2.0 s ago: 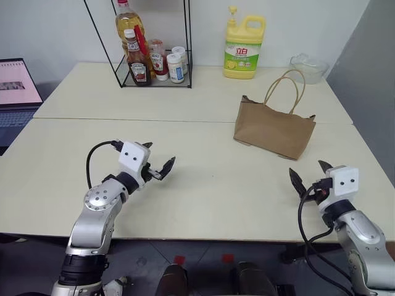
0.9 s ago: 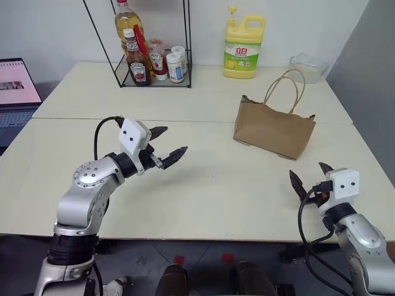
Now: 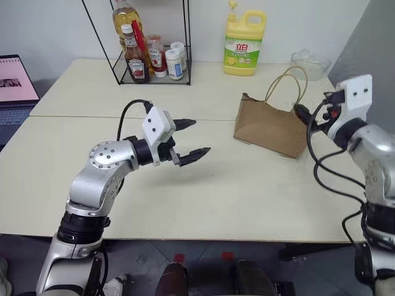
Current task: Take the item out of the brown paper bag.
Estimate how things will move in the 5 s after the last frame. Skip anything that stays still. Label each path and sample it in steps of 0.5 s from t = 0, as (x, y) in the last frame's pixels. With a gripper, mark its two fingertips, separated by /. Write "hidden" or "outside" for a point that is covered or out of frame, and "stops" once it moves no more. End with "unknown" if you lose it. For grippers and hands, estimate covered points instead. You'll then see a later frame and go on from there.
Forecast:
brown paper bag: (275, 125) (275, 125) (275, 125) (274, 121) (256, 111) (224, 109) (204, 118) (202, 123) stops
left gripper: (197, 121)/(211, 148) (198, 120)/(212, 147) (197, 121)/(212, 147) (185, 124)/(201, 147) (173, 124)/(191, 146) (166, 128)/(186, 149) (162, 132)/(183, 152) (157, 131)/(179, 151) (156, 129)/(178, 151) (166, 119)/(183, 138) (169, 70)/(167, 75)
right gripper: (294, 105)/(324, 93) (288, 87)/(315, 77) (285, 76)/(307, 68) (283, 65)/(291, 60) (262, 53)/(264, 50) (225, 51)/(227, 48) (199, 60)/(201, 56) (193, 67)/(196, 63) (193, 72)/(197, 65) (233, 113)/(244, 92) (230, 150)/(245, 133)

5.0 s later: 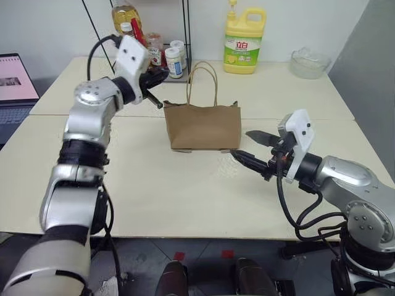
brown paper bag: (202, 126) (202, 127) (203, 140) (203, 166) (205, 164) stops
left gripper: (169, 70)/(167, 75) (170, 90)/(169, 94) (184, 123)/(185, 126) (187, 163)/(186, 169) (199, 177)/(188, 195) (205, 192)/(192, 206) (209, 196)/(202, 203) (212, 176)/(210, 179) (213, 175)/(210, 178) (214, 168)/(212, 171) (213, 168)/(211, 171)
right gripper: (230, 150)/(245, 133) (247, 152)/(265, 136) (253, 169)/(269, 149) (250, 179)/(265, 157) (244, 200)/(256, 176) (241, 211)/(252, 186) (240, 223)/(249, 197) (235, 243)/(236, 209) (213, 237)/(206, 207) (201, 230)/(199, 204) (204, 218)/(204, 215)

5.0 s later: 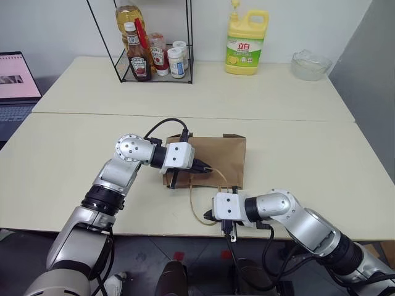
brown paper bag: (205, 162) (205, 162) (205, 160) (206, 159) (209, 156) (209, 154) stops
left gripper: (213, 168)/(211, 171) (214, 167)/(212, 170) (217, 166)/(215, 170) (217, 149)/(216, 153) (223, 127)/(222, 130) (225, 110)/(224, 113) (225, 110)/(225, 113) (225, 110)/(224, 113) (222, 106)/(221, 110) stops
right gripper: (204, 218)/(204, 215) (204, 223)/(204, 206) (199, 231)/(199, 213) (200, 224)/(200, 216) (199, 221)/(199, 218) (201, 221)/(202, 214) (208, 217)/(210, 197) (208, 192)/(214, 170) (194, 164)/(201, 146) (191, 168)/(195, 149) (190, 166)/(193, 147)

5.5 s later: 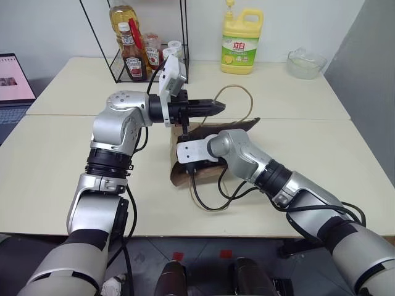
brown paper bag: (210, 152) (210, 152) (211, 152) (216, 153) (221, 152) (226, 152) (225, 135) (217, 126) (215, 126) (214, 126) (206, 126)
orange soda bottle with blue cap: (209, 154) (207, 153) (205, 151) (209, 148) (213, 142) (217, 136) (247, 96) (318, 85) (306, 167) (306, 173) (309, 180)
left gripper: (226, 105)/(225, 109) (224, 102)/(223, 106) (222, 99)/(221, 102) (223, 98)/(221, 101) (224, 96)/(222, 99) (224, 94)/(223, 98) (226, 96)/(224, 100) (227, 98)/(225, 101) (227, 98)/(226, 101) (223, 98)/(222, 101) (208, 92)/(210, 101)
right gripper: (189, 163)/(192, 146) (191, 162)/(194, 144) (194, 161)/(197, 143) (201, 158)/(204, 138) (205, 154)/(210, 130) (208, 149)/(215, 121) (235, 107)/(252, 79) (303, 94)/(322, 71) (298, 177)/(297, 156) (279, 177)/(283, 148) (252, 158)/(268, 130)

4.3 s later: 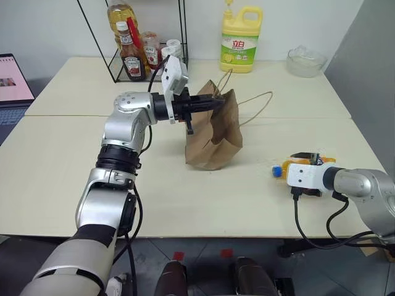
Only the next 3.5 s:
brown paper bag: (214, 126) (213, 126) (195, 126) stops
orange soda bottle with blue cap: (305, 169) (308, 180) (312, 179) stops
left gripper: (226, 99)/(225, 102) (219, 95)/(218, 98) (191, 87)/(199, 106) (161, 89)/(180, 109) (161, 88)/(181, 103) (156, 83)/(178, 96) (138, 91)/(163, 103) (122, 117)/(149, 125)
right gripper: (292, 186)/(290, 156) (259, 165)/(273, 136) (242, 148)/(259, 120) (239, 146)/(256, 117) (238, 145)/(255, 116) (238, 146)/(255, 116) (237, 150)/(253, 119) (237, 154)/(252, 124)

